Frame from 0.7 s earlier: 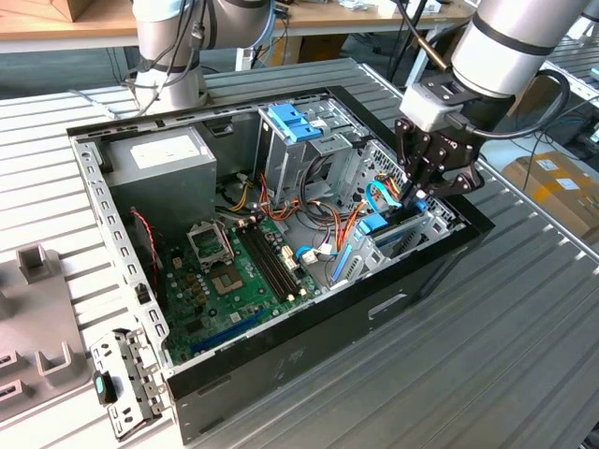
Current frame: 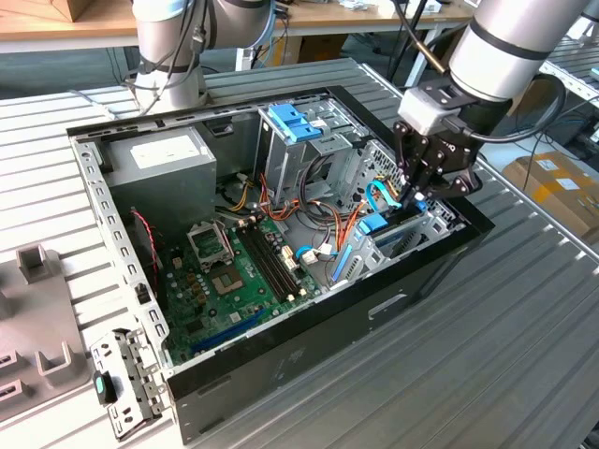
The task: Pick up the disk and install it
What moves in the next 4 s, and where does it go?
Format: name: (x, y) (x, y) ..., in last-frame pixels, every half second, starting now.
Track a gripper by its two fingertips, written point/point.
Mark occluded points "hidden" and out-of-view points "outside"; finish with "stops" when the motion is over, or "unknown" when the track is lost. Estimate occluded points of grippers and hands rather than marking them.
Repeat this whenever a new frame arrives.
gripper: (407, 199)/(410, 203) (406, 201)/(409, 204) (405, 202)/(408, 205) (405, 202)/(408, 205) (404, 201)/(409, 207) (408, 193)/(414, 200) (414, 182)/(421, 189) (412, 183)/(419, 190) (404, 186)/(411, 193)

